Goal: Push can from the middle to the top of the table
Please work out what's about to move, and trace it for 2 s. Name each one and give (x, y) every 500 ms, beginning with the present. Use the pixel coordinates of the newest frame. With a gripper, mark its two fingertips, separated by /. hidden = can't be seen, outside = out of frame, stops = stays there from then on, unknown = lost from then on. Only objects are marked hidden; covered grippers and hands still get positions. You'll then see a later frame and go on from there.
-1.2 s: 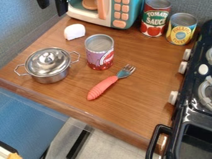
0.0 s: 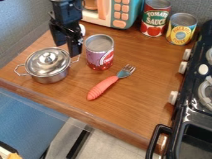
purple and red can: (99, 52) (103, 52) (119, 48) (134, 43) (137, 40)
black robot gripper: (61, 45)/(76, 56) (79, 48)/(93, 59) (99, 46)/(114, 57) (114, 44)/(130, 54) (116, 40)/(133, 50)

